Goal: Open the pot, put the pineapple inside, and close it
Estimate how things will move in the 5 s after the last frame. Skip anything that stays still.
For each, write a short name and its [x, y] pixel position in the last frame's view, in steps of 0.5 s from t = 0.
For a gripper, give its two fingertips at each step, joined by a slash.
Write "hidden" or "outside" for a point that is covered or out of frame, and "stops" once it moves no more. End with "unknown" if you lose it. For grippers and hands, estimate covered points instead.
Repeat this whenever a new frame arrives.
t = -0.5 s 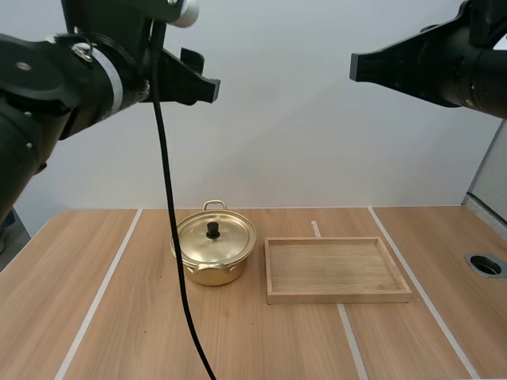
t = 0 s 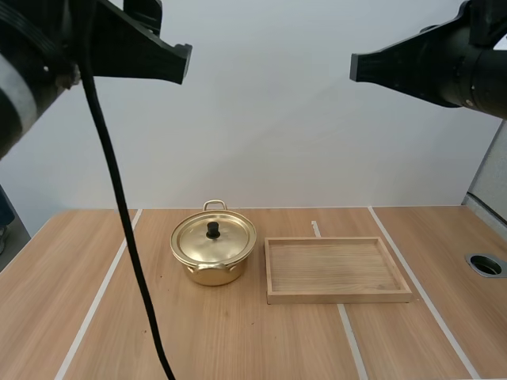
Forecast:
robot's left gripper: outside outside [123, 182]/[123, 182] [147, 263]/[147, 263] [147, 269]/[147, 269] stops
robot's right gripper: [408, 58]/[408, 58] [408, 58]/[408, 58] [407, 58]/[407, 58] [407, 59]/[407, 59] [407, 59]/[407, 59] [407, 59]/[407, 59] [381, 197]/[381, 197] [373, 270]/[373, 270] [366, 285]/[366, 285] stops

